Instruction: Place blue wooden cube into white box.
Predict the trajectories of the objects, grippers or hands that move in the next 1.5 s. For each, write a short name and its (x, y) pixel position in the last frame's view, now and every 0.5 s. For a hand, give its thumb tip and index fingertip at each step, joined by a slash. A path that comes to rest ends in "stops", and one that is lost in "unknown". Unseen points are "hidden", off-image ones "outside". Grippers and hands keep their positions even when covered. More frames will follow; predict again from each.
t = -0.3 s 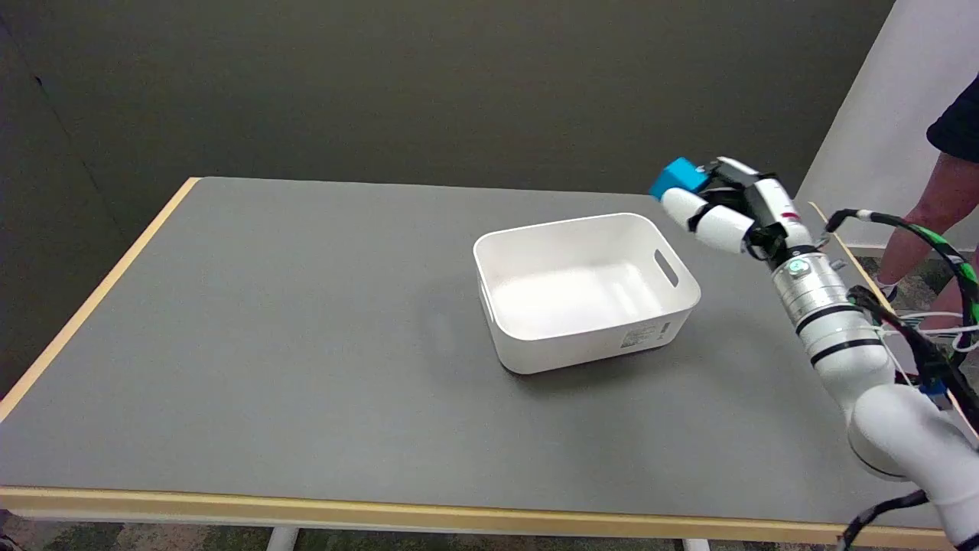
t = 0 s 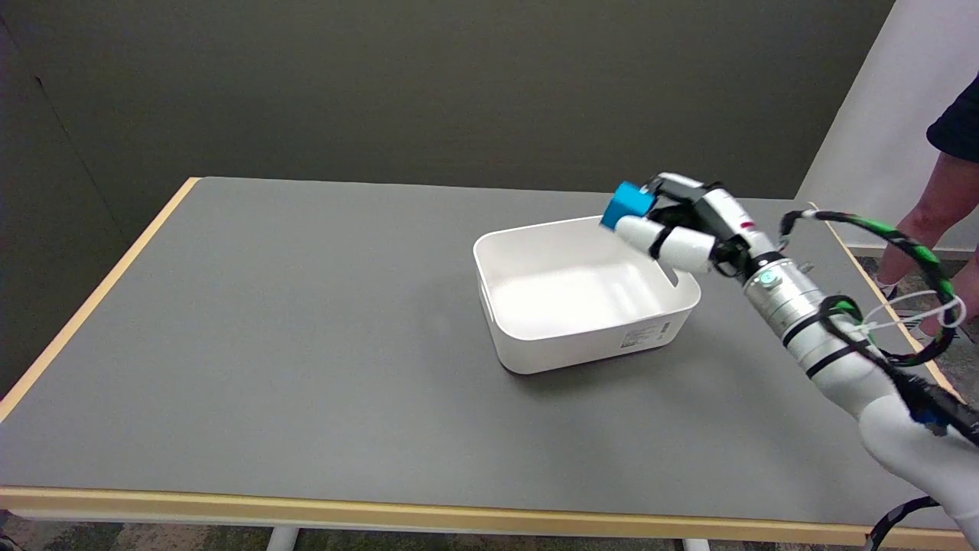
blue wooden cube: (627, 207) (595, 257) (598, 305) (611, 324)
white five-fingered robot hand: (621, 225)/(646, 190) (606, 257)/(619, 200) (603, 245)/(625, 172) (682, 205)/(716, 139)

